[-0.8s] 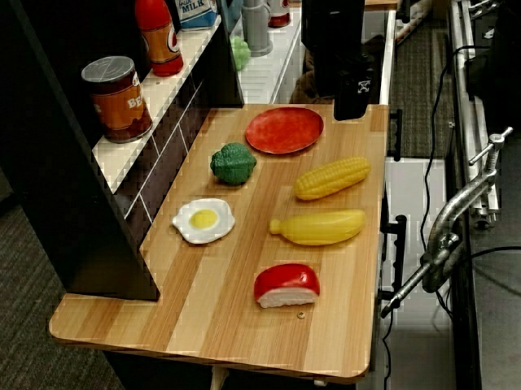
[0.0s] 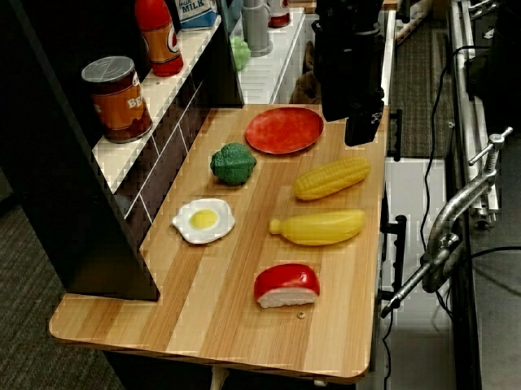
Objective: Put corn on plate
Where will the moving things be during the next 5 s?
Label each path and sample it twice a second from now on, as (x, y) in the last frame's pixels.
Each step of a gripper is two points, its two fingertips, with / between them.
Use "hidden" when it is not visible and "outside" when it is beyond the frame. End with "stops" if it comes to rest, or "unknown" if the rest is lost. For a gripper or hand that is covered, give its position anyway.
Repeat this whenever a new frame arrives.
yellow corn cob: (332, 178) (332, 178) (332, 178) (332, 178) (332, 178) (332, 161) (331, 133) (331, 105) (334, 93) (343, 104) (324, 101)
black robot gripper: (334, 119)/(359, 143) (331, 139)/(356, 163) (328, 153)/(354, 176) (324, 157)/(352, 178) (321, 160)/(349, 180) (318, 148)/(345, 168) (316, 125)/(340, 145) (313, 102)/(335, 122) (316, 93)/(335, 113) (325, 105)/(344, 125) (308, 102)/(326, 121)

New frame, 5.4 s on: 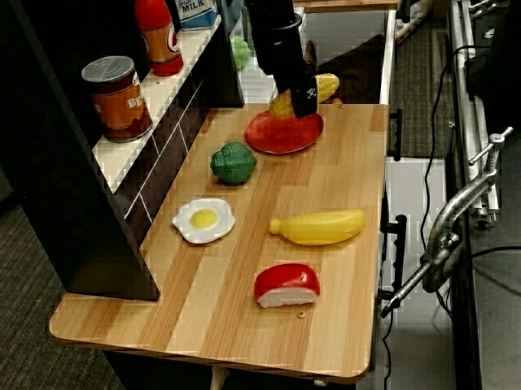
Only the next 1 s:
yellow corn cob: (304, 96) (306, 116) (307, 128)
black robot gripper: (289, 96)/(305, 115) (294, 111)/(311, 129) (296, 119)/(314, 137)

